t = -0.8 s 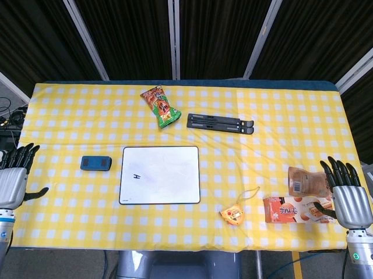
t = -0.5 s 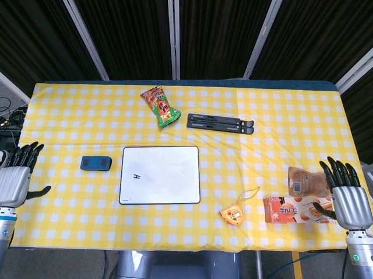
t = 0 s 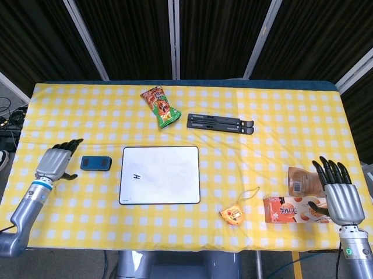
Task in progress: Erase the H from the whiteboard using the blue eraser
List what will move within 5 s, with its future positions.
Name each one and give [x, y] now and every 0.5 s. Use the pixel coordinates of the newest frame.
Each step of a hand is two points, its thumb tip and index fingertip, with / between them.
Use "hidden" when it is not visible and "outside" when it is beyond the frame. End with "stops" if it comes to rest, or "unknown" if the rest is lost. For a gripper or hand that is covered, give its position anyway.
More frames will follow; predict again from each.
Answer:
blue eraser: [96, 163] [96, 164] [97, 164] [115, 164] [138, 172] [147, 185] [144, 181] [141, 178] [151, 187] [127, 170] [105, 161]
left hand: [77, 176]/[83, 139] [85, 174]/[91, 148] [92, 173]/[99, 155] [109, 173]/[118, 155] [131, 180]/[143, 163] [140, 193]/[151, 177] [138, 189]/[147, 172] [134, 186]/[145, 169] [144, 194]/[154, 178] [121, 178]/[129, 161] [101, 169]/[109, 150]
right hand: [308, 202]/[313, 161] [310, 202]/[315, 161] [312, 202]/[316, 160] [312, 201]/[318, 160] [314, 201]/[320, 159] [314, 201]/[320, 160] [315, 201]/[321, 160] [315, 201]/[321, 160] [316, 201]/[322, 160] [315, 201]/[321, 160] [313, 201]/[319, 160]

